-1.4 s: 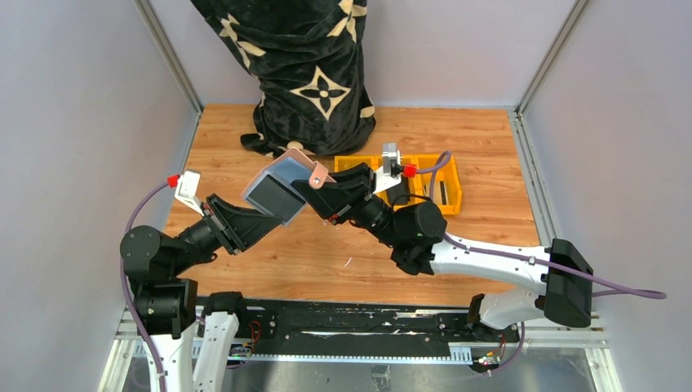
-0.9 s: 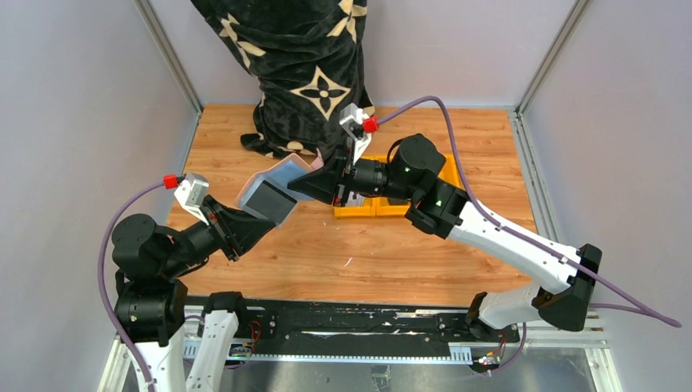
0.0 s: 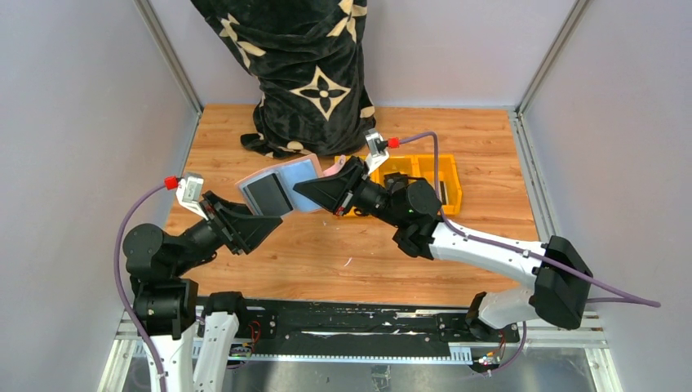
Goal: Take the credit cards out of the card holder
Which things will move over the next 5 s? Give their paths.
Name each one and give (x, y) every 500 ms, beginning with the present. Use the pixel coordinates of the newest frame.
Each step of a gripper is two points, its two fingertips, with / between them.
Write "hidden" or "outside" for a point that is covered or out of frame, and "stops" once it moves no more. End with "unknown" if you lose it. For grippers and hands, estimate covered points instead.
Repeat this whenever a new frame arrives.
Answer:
pink card holder: (280, 187) (280, 186) (279, 184) (280, 185) (285, 195) (291, 202) (291, 204) (286, 205) (285, 211) stops
plain black card: (268, 196) (267, 193) (267, 190) (267, 189) (273, 198) (280, 204) (281, 206) (274, 208) (276, 213) (285, 215) (286, 215)
robot's left gripper: (272, 209)/(281, 216) (275, 200)/(279, 207) (276, 197)/(277, 199) (269, 193)/(272, 194) (272, 203)/(276, 205) (280, 211)/(283, 212) (281, 212)/(283, 213) (282, 216)/(286, 222) (287, 226)/(289, 235) stops
robot's right gripper: (294, 184)/(294, 184) (298, 182)/(297, 182) (299, 181)/(298, 181) (350, 159)/(354, 150) (303, 203)/(306, 195) (295, 209)/(296, 206) (289, 215)/(291, 212) (286, 214)/(287, 213) (291, 218)/(291, 218) (300, 220)/(300, 220) (295, 214)/(292, 210)

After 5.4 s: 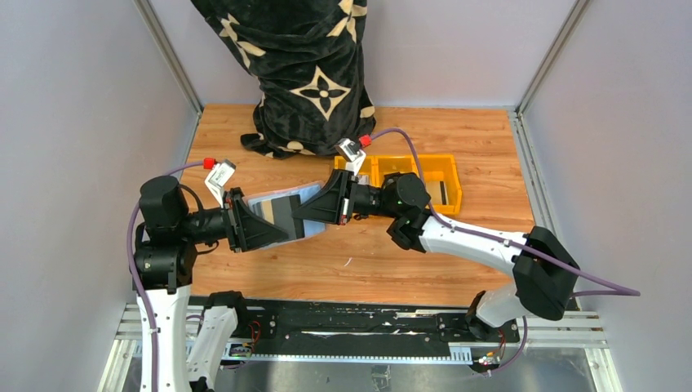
plain black card: (288, 218) (347, 184) (396, 171) (398, 178) (394, 182) (395, 187) (396, 188) (396, 188) hidden hidden hidden
robot's right gripper: (293, 213)/(293, 213) (332, 194)/(332, 194) (410, 165)/(410, 165) (400, 169)/(400, 169) (394, 180)/(394, 180) (391, 168)/(403, 167) (336, 174)/(342, 167) (310, 228)/(307, 213) (300, 215)/(300, 215) (313, 213)/(313, 212) (313, 215)/(313, 215)

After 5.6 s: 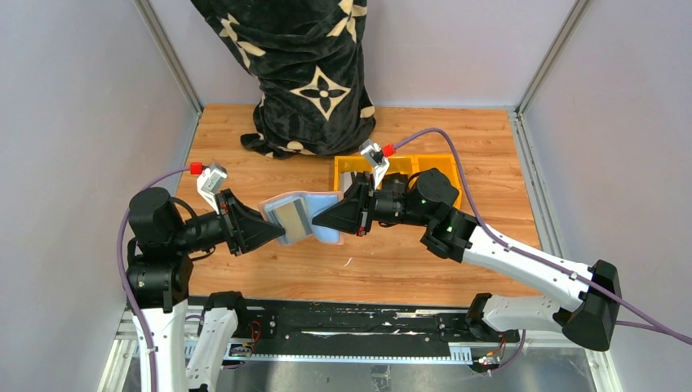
robot's left gripper: (283, 223)/(285, 227) (284, 231)/(286, 236) (285, 236)/(286, 246) (283, 232)/(285, 239) (284, 236)/(286, 250) (283, 233)/(285, 242) (283, 233)/(284, 237) (278, 225)/(279, 229) (269, 219)/(272, 223) (263, 213)/(270, 221) (274, 217)/(283, 234)
robot's right gripper: (312, 220)/(312, 220) (313, 222)/(313, 222) (314, 225)/(314, 224) (315, 229)/(315, 228) (318, 219)/(317, 219) (320, 218)/(320, 218) (322, 219)/(322, 218) (322, 222)/(320, 217) (309, 229)/(308, 222) (312, 226)/(312, 226) (319, 236)/(318, 235)

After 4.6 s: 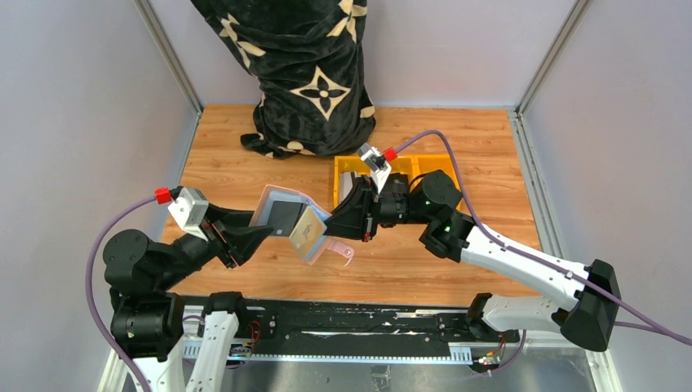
pink card holder: (294, 223) (297, 227) (298, 232) (296, 222) (297, 220) (296, 222) (301, 231) (297, 216) (293, 207) (293, 206) (286, 207)
black card with chip: (282, 219) (284, 224) (282, 230) (277, 223) (278, 222) (279, 223) (281, 232) (276, 218) (274, 210) (275, 210) (277, 205)
robot's left gripper: (261, 212)/(273, 224) (277, 217)/(284, 234) (282, 226)/(283, 230) (275, 218)/(277, 221) (276, 218)/(278, 221) (278, 216)/(282, 223) (285, 227)/(286, 230) (280, 214)/(282, 217) (275, 207)/(277, 208) stops
robot's right gripper: (314, 228)/(314, 228) (319, 238)/(319, 238) (319, 243)/(317, 238) (344, 216)/(344, 195) (326, 226)/(323, 204) (308, 225)/(308, 223) (312, 236)/(312, 236) (339, 193)/(344, 179) (293, 224)/(294, 213) (287, 225)/(288, 217) (284, 223)/(284, 218)

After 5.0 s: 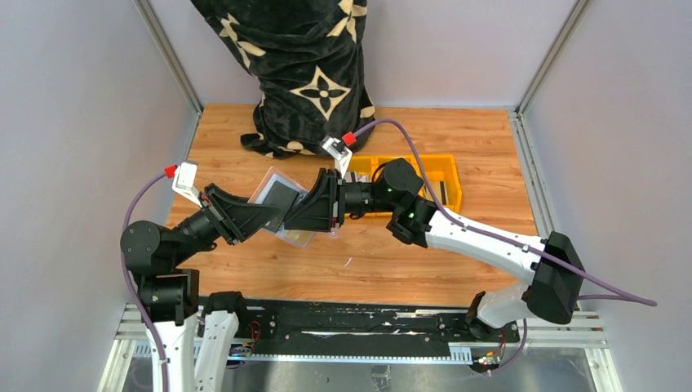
black card with chip: (277, 205) (277, 203) (276, 202) (276, 201) (276, 202) (277, 203) (272, 200) (268, 208) (272, 219) stops
robot's left gripper: (278, 205)/(280, 207) (278, 203)/(279, 204) (275, 200)/(277, 203) (274, 200)/(276, 202) (276, 204)/(277, 206) (277, 205)/(278, 207) (275, 202)/(276, 205) (279, 214)/(281, 218) (283, 224)/(284, 229) stops
robot's right gripper: (284, 223)/(283, 219) (286, 216)/(285, 213) (282, 211)/(281, 210) (281, 206)/(281, 206) (288, 210)/(288, 210) (301, 200)/(296, 198) (290, 192)/(287, 191) (282, 195)/(282, 195) (284, 204)/(284, 204) (292, 220)/(289, 214) (287, 219)/(286, 217)

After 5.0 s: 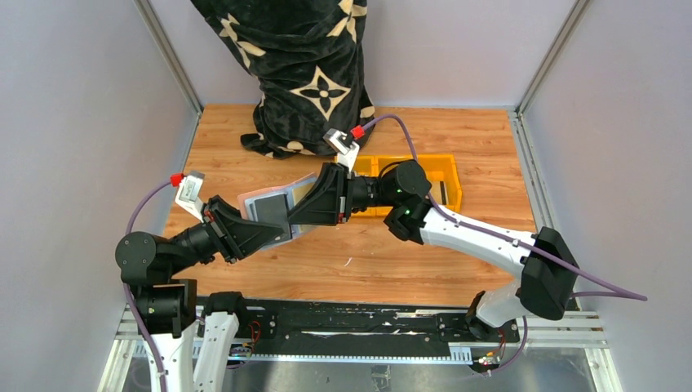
black card with chip: (272, 219) (273, 221) (278, 222) (277, 221) (272, 223) (276, 224) (282, 224) (283, 225) (288, 221) (324, 190) (383, 155)
robot's right gripper: (288, 220)/(286, 217) (285, 217)/(285, 217) (297, 217)/(297, 217) (303, 220)/(299, 214) (286, 221)/(284, 219) (287, 220)/(287, 220) (300, 210)/(300, 210) (301, 218)/(297, 212) (290, 224)/(290, 223) (313, 200)/(313, 200) (393, 157)/(393, 157)

